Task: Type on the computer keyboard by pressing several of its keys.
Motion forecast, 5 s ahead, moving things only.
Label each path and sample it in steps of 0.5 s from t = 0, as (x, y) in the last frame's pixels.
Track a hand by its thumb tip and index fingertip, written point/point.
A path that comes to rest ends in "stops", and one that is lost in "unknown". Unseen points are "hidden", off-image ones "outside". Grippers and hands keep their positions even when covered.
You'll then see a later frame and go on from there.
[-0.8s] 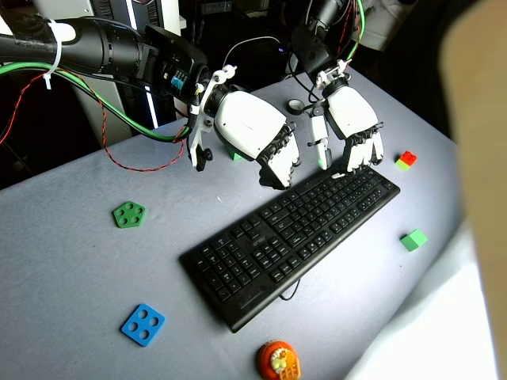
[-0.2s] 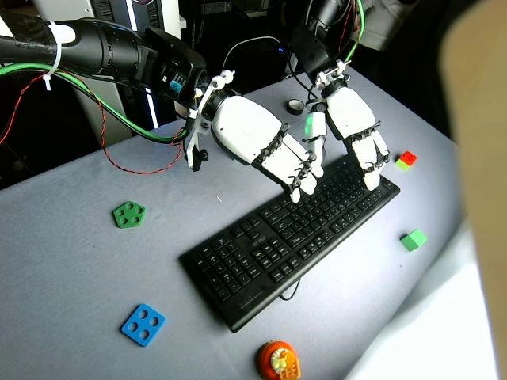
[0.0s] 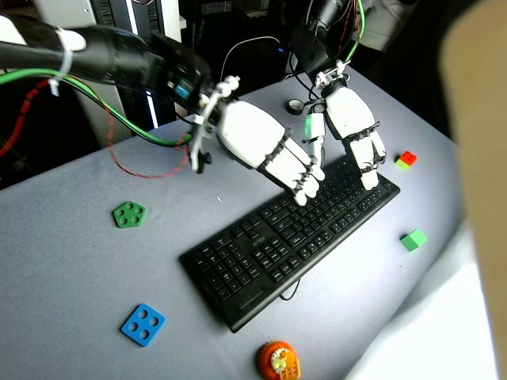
left white robot hand: (284, 161)/(321, 178) (299, 177)/(333, 196) (303, 180)/(325, 202) (303, 180)/(323, 201) (303, 180)/(328, 199) (304, 181)/(334, 198) (303, 182)/(333, 202) (294, 178)/(331, 204) (286, 171)/(323, 200) (285, 168)/(322, 196) (288, 161)/(326, 187)
right white robot hand: (318, 166)/(368, 188) (314, 162)/(354, 189) (314, 163)/(333, 187) (314, 162)/(333, 186) (314, 163)/(339, 187) (315, 164)/(345, 190) (316, 166)/(350, 191) (314, 167)/(356, 190) (312, 169)/(353, 193) (314, 171)/(350, 195) (312, 169)/(348, 196)

